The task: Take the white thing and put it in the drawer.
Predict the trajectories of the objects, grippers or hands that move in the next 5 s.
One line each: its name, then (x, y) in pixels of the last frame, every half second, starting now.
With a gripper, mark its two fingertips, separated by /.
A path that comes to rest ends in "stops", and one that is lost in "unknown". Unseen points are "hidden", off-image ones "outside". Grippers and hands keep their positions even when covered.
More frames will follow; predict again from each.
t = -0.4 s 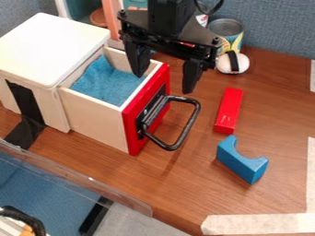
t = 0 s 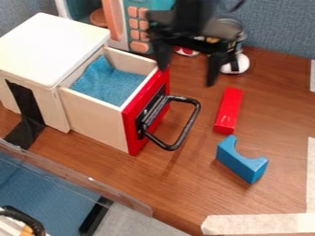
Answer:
white toy sushi with black band: (232, 63) (232, 63) (232, 63) (232, 63) (232, 63) (230, 63) (229, 63) (231, 61) (239, 51) (206, 38) (149, 46)
black robot gripper: (163, 70)/(210, 86) (187, 65)/(231, 77) (211, 60)/(252, 67) (220, 61)/(256, 64) (218, 66)/(251, 67) (220, 71)/(250, 68) (228, 71)/(247, 68) (231, 70)/(249, 67) (242, 59)/(259, 56) (209, 48)/(229, 42) (153, 56)/(174, 49)

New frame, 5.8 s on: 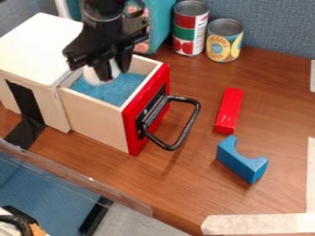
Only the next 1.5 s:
white toy sushi with black band: (102, 72) (110, 77) (116, 95) (116, 95)
black robot gripper: (105, 81)/(125, 73) (110, 80)/(131, 73) (99, 73)/(137, 64) (104, 65)/(148, 61)

